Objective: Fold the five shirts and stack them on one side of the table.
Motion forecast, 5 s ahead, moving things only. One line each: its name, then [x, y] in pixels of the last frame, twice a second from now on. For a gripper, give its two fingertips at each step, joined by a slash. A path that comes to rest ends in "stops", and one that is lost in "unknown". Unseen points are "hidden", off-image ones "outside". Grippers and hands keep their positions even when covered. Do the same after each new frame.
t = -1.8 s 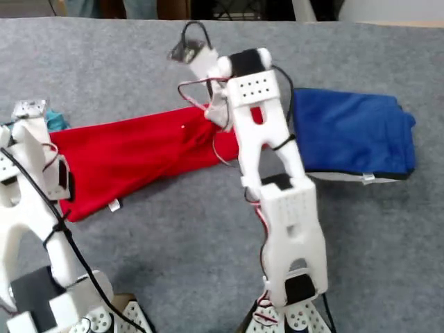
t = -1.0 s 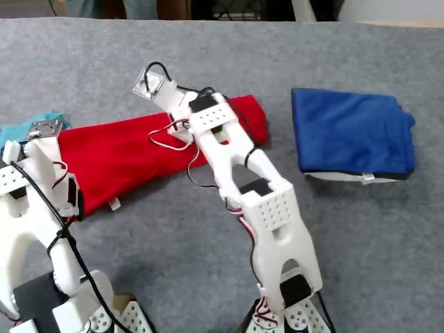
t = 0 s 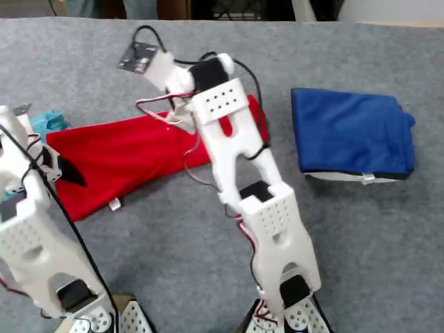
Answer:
red shirt: [149, 151] [148, 150] [149, 149] [160, 143] [184, 138] [207, 133] [208, 133] [210, 132] [214, 132] stops
left gripper: [86, 186]/[45, 194] [81, 180]/[45, 187] [71, 176]/[59, 179] [88, 156]/[81, 158] [138, 143]/[132, 143] [210, 137]/[203, 135] [233, 130]/[226, 128] [241, 130]/[234, 129] [243, 119]/[223, 118] [180, 122]/[172, 121] [176, 121]/[169, 120]
right gripper: [193, 133]/[199, 129] [182, 137]/[188, 133] [188, 131]/[194, 127] [265, 117]/[274, 113] [357, 115]/[366, 112] [383, 115]/[392, 113] [383, 115]/[392, 113] [383, 115]/[392, 113] [349, 114]/[358, 112] [248, 140]/[261, 137] [253, 151]/[265, 147]

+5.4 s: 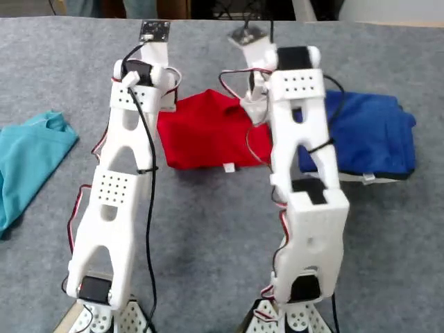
left gripper: [168, 116]/[160, 115] [136, 117]/[128, 117] [146, 123]/[139, 122] [156, 129]/[149, 128] [164, 144]/[157, 143] [176, 177]/[169, 175] [167, 190]/[160, 188] [171, 162]/[164, 161] [166, 148]/[159, 147] [162, 134]/[155, 133] [158, 122]/[151, 122]
right gripper: [259, 126]/[271, 123] [228, 128]/[239, 123] [246, 117]/[255, 114] [263, 107]/[271, 105] [260, 104]/[268, 102] [251, 115]/[259, 113] [253, 117]/[260, 114] [253, 117]/[260, 114] [252, 113]/[260, 111] stops

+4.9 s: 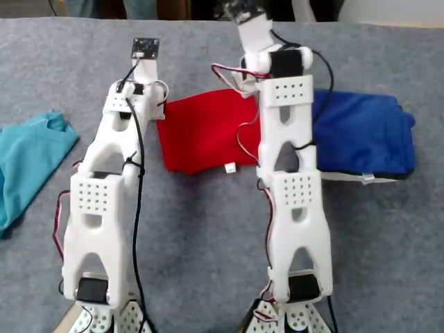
red shirt: [214, 129] [214, 129] [214, 129] [214, 129] [214, 128] [213, 125] [212, 118] [279, 87] [345, 100] [369, 121] [368, 122]
folded blue shirt: [353, 133] [353, 133] [353, 133] [353, 133] [353, 133] [353, 133] [353, 133] [353, 133] [356, 136] [361, 145] [360, 145]
left gripper: [158, 123]/[151, 122] [159, 121]/[152, 120] [159, 119]/[153, 118] [160, 119]/[153, 118] [160, 119]/[153, 118] [155, 117]/[149, 117] [145, 114]/[139, 116] [144, 114]/[137, 116] [144, 114]/[137, 116] [144, 114]/[137, 116] [99, 120]/[92, 122]
right gripper: [251, 105]/[260, 103] [257, 131]/[270, 128] [263, 157]/[279, 153] [248, 153]/[266, 150] [228, 142]/[248, 141] [236, 135]/[244, 134] [240, 123]/[248, 121] [291, 103]/[299, 103] [370, 121]/[378, 123] [396, 144]/[403, 147] [394, 142]/[403, 145]

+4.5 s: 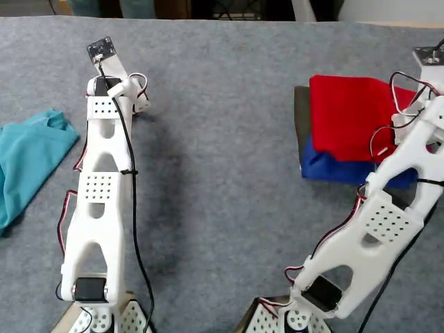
left gripper: [144, 114]/[137, 116] [99, 120]/[92, 122] [58, 135]/[50, 138] [35, 178]/[24, 182] outside outside [59, 199]/[43, 205] [30, 195]/[5, 211] [28, 202]/[6, 213] [32, 201]/[9, 211] [38, 199]/[12, 207]
right gripper: [396, 144]/[403, 147] [394, 142]/[403, 145] [390, 139]/[403, 143] [385, 132]/[402, 137] [378, 118]/[395, 122] [344, 137]/[363, 140] [325, 155]/[344, 157] [313, 172]/[333, 171] [314, 186]/[334, 183] stops

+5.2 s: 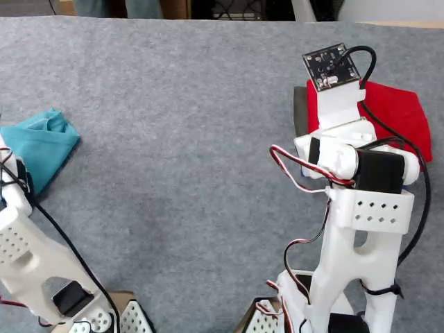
teal shirt: [26, 162] [38, 166] [102, 203] [138, 215] [144, 216] [143, 215] [142, 215] [96, 225] [40, 239] [36, 249] [33, 258]
left gripper: [24, 198]/[17, 202] [51, 194]/[43, 198] [158, 228]/[153, 224] [175, 221]/[150, 215] [157, 199]/[128, 199] [162, 190]/[141, 190] [173, 185]/[163, 183] outside outside outside outside
right gripper: [315, 187]/[335, 185] [315, 187]/[335, 185] [314, 184]/[334, 182] [300, 171]/[320, 168] [262, 160]/[281, 155] [267, 156]/[285, 152] [283, 154]/[302, 152] [225, 164]/[241, 158] [148, 177]/[162, 166] [114, 196]/[125, 183] [80, 215]/[88, 201]

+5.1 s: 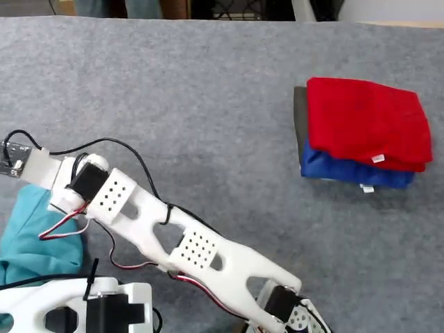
teal shirt: [32, 260] [32, 259] [32, 258] [40, 239] [87, 201] [97, 200] [108, 200] [119, 199] [118, 204] [115, 209] [111, 214]
left gripper: outside outside [61, 194]/[29, 216] [76, 193]/[69, 194] [168, 146]/[161, 144] [145, 173]/[137, 172] [123, 201]/[113, 201] [100, 228]/[90, 230] [80, 236]/[70, 237] [68, 243]/[59, 245] [58, 250]/[50, 253]
right gripper: [73, 219]/[81, 205] [112, 169]/[124, 156] [204, 117]/[221, 110] [211, 112]/[228, 106] [285, 93]/[303, 92] [247, 114]/[263, 111] [208, 135]/[223, 129] [169, 155]/[183, 148] [200, 144]/[216, 140] [191, 149]/[205, 144] [170, 156]/[183, 151]

